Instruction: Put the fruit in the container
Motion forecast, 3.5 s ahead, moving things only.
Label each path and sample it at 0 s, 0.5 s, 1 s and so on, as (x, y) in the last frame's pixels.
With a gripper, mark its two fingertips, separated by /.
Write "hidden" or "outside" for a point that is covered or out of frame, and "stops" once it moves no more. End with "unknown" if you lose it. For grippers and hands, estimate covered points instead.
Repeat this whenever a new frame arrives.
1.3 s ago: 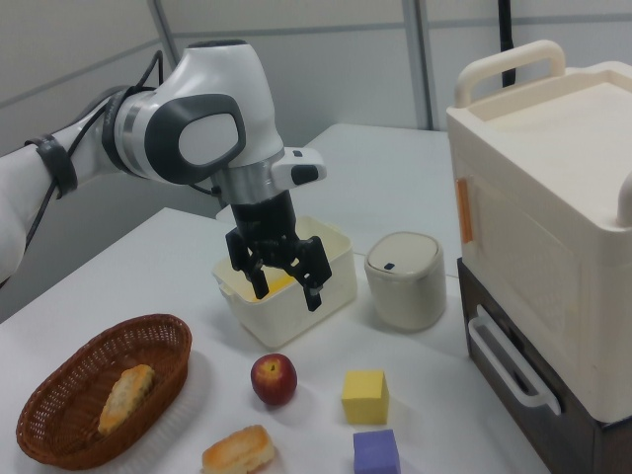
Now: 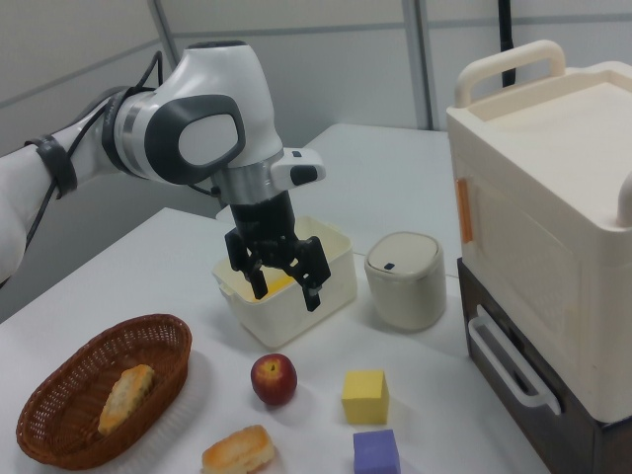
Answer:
red apple: (274, 379) (274, 379) (274, 379) (273, 379) (271, 366) (274, 329) (278, 309) (282, 291)
gripper: (313, 307)/(265, 297) (308, 319)/(261, 307) (280, 353)/(235, 345) (287, 376)/(244, 368) (291, 374)/(255, 368) (295, 322)/(259, 316) (281, 247)/(255, 234) (268, 258)/(236, 242)

